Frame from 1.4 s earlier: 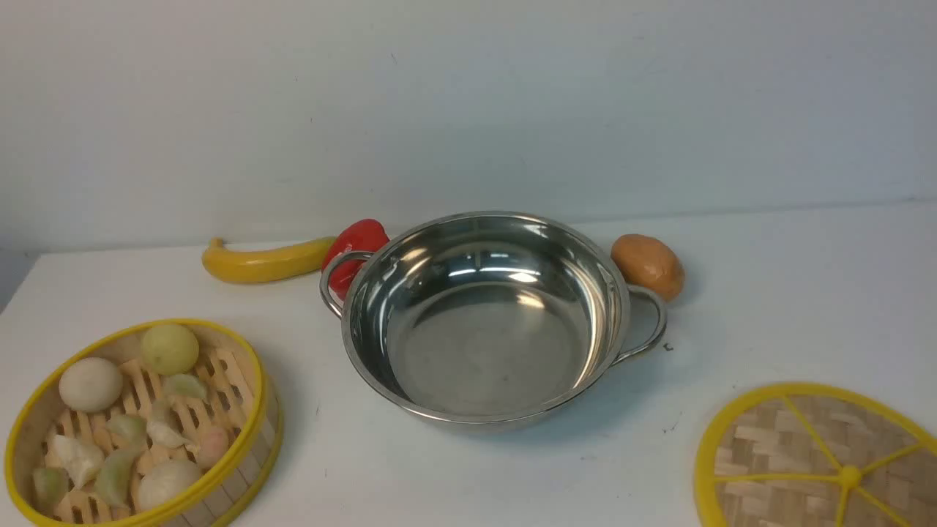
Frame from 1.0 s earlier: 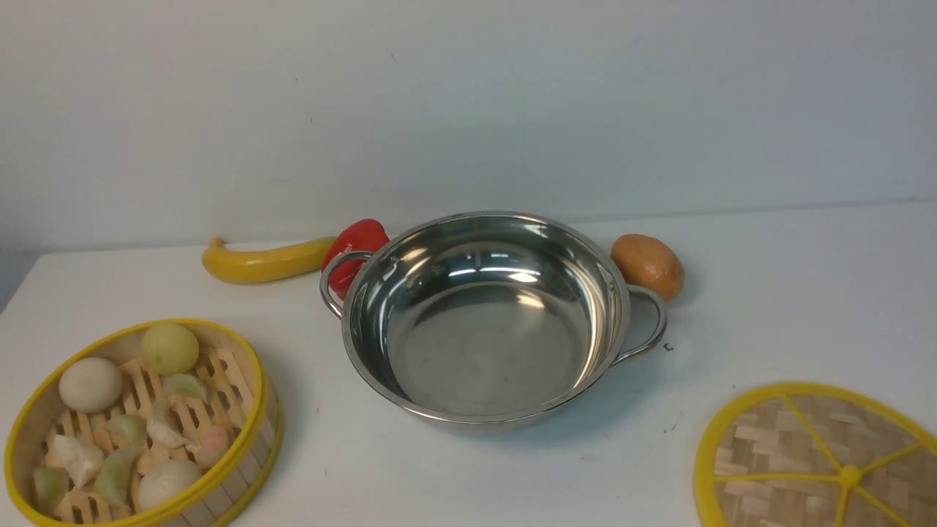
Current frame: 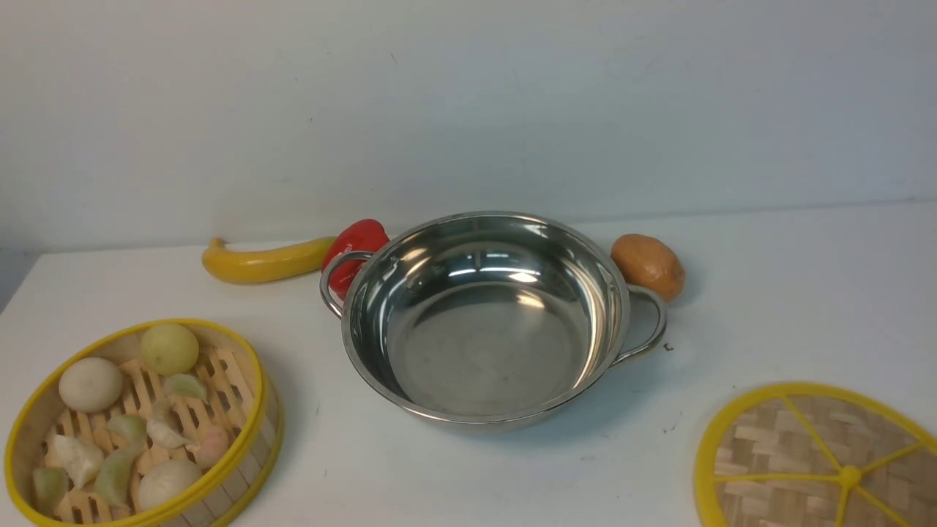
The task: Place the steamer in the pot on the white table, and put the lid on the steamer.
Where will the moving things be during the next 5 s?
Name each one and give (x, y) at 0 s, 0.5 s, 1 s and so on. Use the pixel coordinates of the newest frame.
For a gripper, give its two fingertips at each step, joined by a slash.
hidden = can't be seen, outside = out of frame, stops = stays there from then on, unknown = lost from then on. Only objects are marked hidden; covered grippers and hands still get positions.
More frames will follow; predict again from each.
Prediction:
robot's left gripper: outside outside outside outside outside outside/(97, 520) (40, 452)/(69, 445) outside outside outside outside/(4, 392)

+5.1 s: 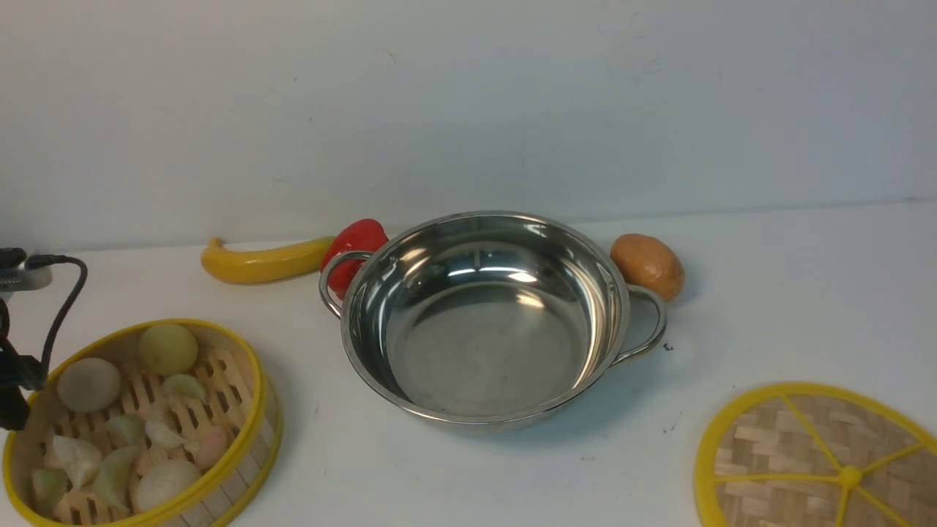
bamboo steamer with dumplings: (143, 430) (143, 430) (143, 430) (143, 430) (141, 430) (139, 429) (139, 392) (173, 302) (272, 255) (387, 258) (429, 274)
robot's left gripper: outside/(19, 396) (1, 399)/(43, 398) outside/(18, 398) outside/(40, 419) (19, 418)/(23, 418) (28, 413)/(32, 412) (29, 361)/(34, 361) (42, 273)/(46, 272) (182, 183)/(186, 184) (296, 204)/(300, 204) (338, 216)/(342, 217)

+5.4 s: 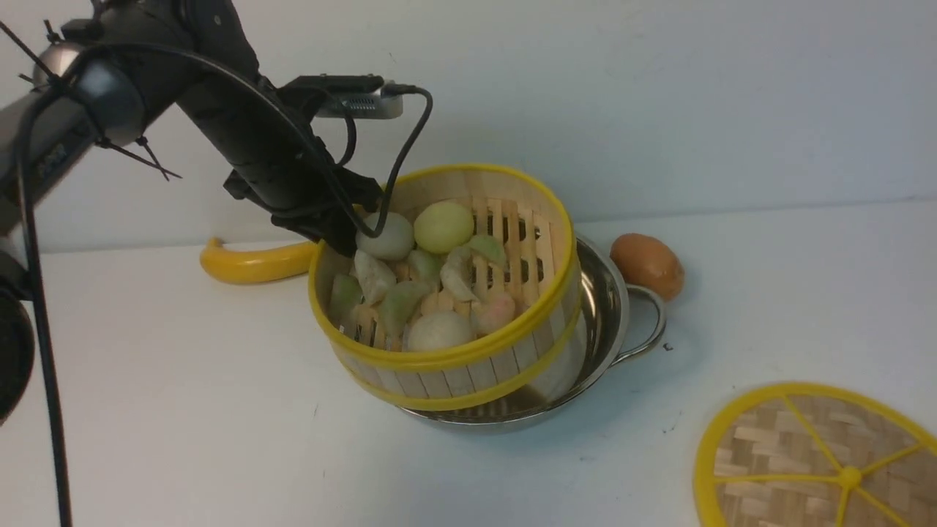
bamboo steamer with dumplings: (445, 285) (476, 274) (472, 300) (482, 314) (481, 317) stops
robot's left gripper: (358, 232)/(362, 232) (396, 224)/(399, 225) (393, 251)/(396, 251) (407, 267)/(410, 267) (406, 268)/(411, 269) (409, 232)/(444, 235) (312, 10)/(357, 14) outside outside outside/(33, 149) (54, 512)/(123, 522)

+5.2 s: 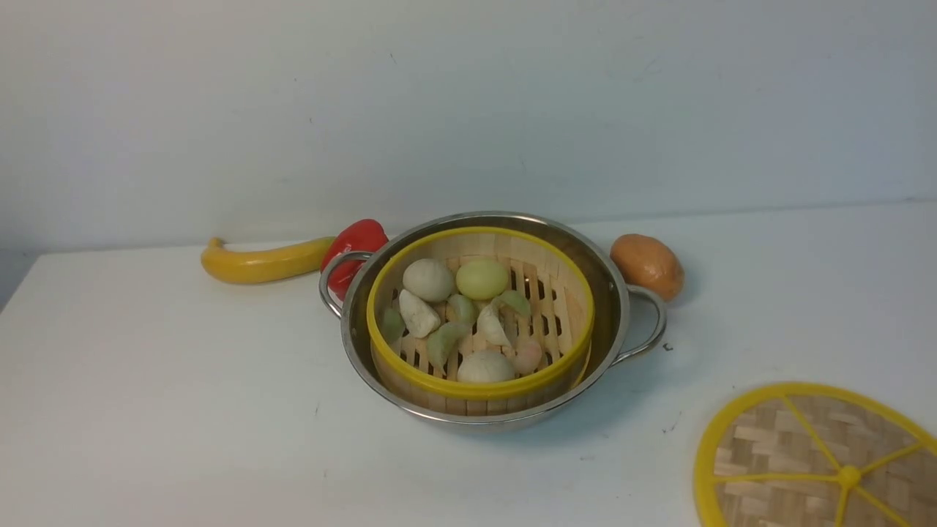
robot's right gripper: outside outside outside outside outside outside (912, 425)/outside (853, 456)/(898, 434) (841, 464)/(876, 446) (840, 491)/(874, 473) (835, 485)/(868, 469)

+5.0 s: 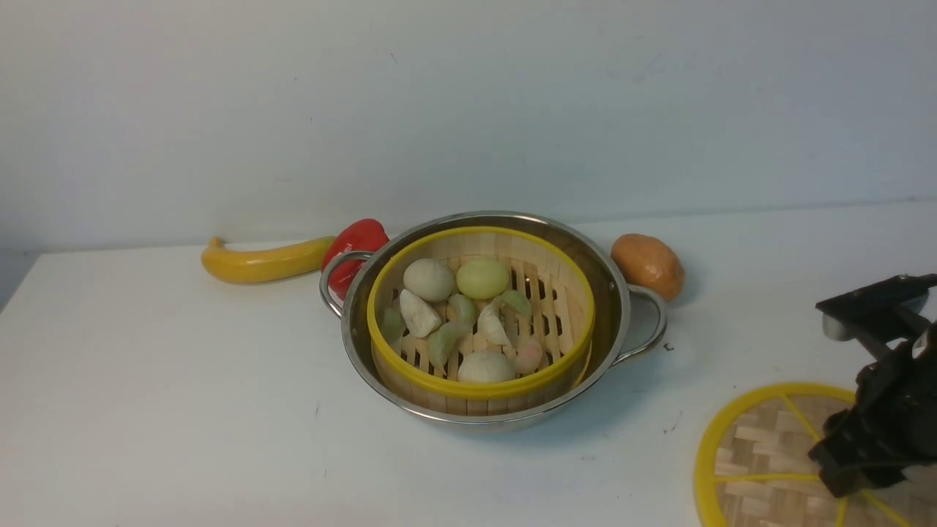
yellow-rimmed woven lid: (840, 486) (840, 486) (839, 486) (837, 486) (836, 483) (821, 351) (738, 258) (614, 234) (514, 222) (508, 258) (500, 278)
robot's right gripper: (835, 485)/(868, 469) (840, 488)/(871, 472) (837, 496)/(864, 483) (838, 496)/(861, 484) (845, 481)/(859, 473) (842, 324)/(857, 318) (760, 223)/(774, 216) (579, 199)/(591, 190) (534, 183)/(547, 175) (510, 226)/(522, 217) (514, 256)/(525, 246)

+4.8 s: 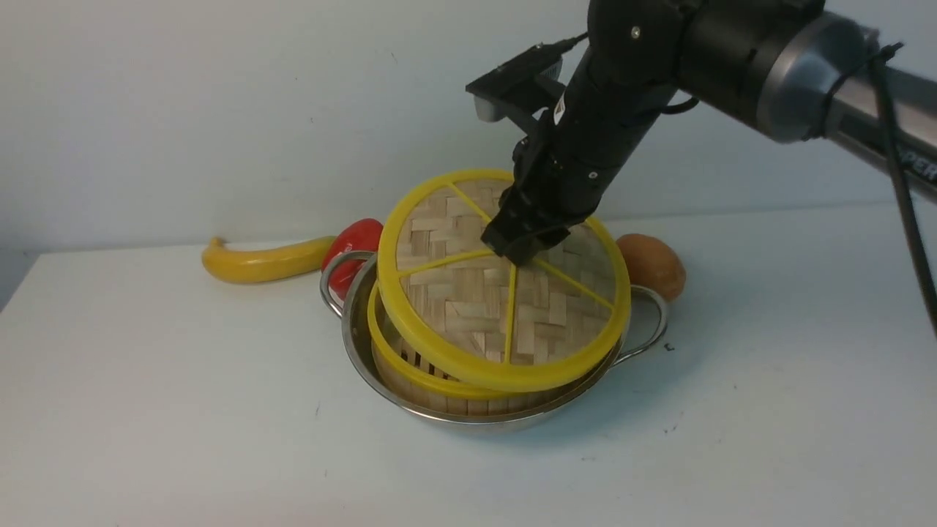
yellow-rimmed woven lid: (504, 280) (494, 275) (485, 273) (482, 289) (470, 280) (469, 247) (471, 206) (484, 241) (481, 266) (486, 292) (489, 307)
robot's right gripper: (514, 248)/(525, 239) (513, 265)/(523, 255) (496, 247)/(507, 237) (492, 263)/(502, 254) (484, 264)/(493, 254) (481, 244)/(491, 235) (483, 194)/(494, 185) (498, 222)/(510, 213) (488, 232)/(500, 224) (501, 256)/(511, 247) (493, 280)/(503, 272)

